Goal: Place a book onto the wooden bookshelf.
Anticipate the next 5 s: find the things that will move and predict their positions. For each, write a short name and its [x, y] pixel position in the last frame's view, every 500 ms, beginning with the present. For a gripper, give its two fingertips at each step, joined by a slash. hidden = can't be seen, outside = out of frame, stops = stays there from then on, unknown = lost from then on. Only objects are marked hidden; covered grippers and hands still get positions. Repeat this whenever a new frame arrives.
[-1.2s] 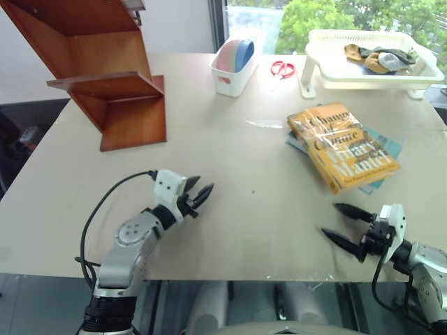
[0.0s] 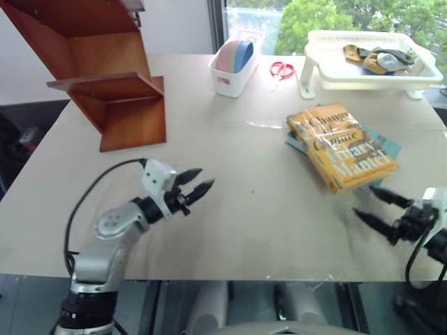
orange paperback book: [342, 146] [342, 146] [342, 146] [327, 146] [298, 156] [278, 167] [268, 173] [255, 178] [250, 179] [252, 178] [254, 178]
teal hardcover book: [344, 146] [344, 146] [344, 146] [330, 146] [302, 153] [283, 162] [272, 168] stops
left gripper: [203, 169]/[214, 179] [199, 154]/[209, 168] [198, 144]/[207, 161] [194, 143]/[203, 159] [190, 144]/[199, 160] [188, 146]/[196, 162] [186, 147]/[194, 165] [184, 149]/[193, 166] [187, 161]/[196, 174] [205, 187]/[210, 193] [209, 191]/[212, 190]
right gripper: [353, 209]/[368, 187] [374, 161]/[387, 153] [386, 125]/[390, 128] [366, 141]/[369, 144] [338, 152]/[343, 156] [324, 159]/[333, 154] [321, 164]/[337, 145] [297, 178]/[310, 149] [307, 169]/[321, 140] [353, 169]/[361, 133] [375, 193]/[375, 147]

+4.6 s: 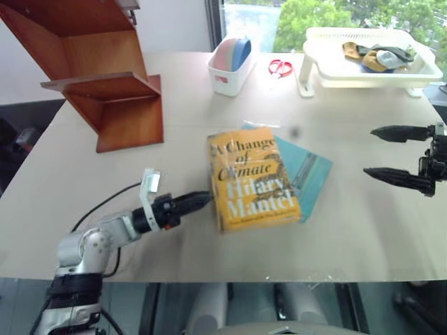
orange paperback book: [253, 178] [254, 178] [256, 178] [259, 135] [262, 92] [250, 43] [200, 26] [131, 36] [104, 55] [99, 63] [100, 65]
left gripper: [210, 193]/[213, 197] [209, 191]/[212, 188] [213, 188]/[217, 184] [214, 156]/[219, 153] [215, 124]/[222, 122] [195, 59]/[202, 69] [155, 24]/[160, 34] [111, 25]/[113, 39] [88, 43]/[90, 61] [76, 50]/[80, 74] [92, 47]/[111, 84]
right gripper: [363, 170]/[370, 132] [379, 199]/[376, 151] [381, 200]/[377, 152] [386, 183]/[385, 139] [391, 165]/[392, 127] [424, 107]/[419, 82] [407, 77]/[409, 69] [402, 70]/[406, 66] [399, 69]/[403, 65] [397, 69]/[401, 65] [400, 72]/[404, 69]

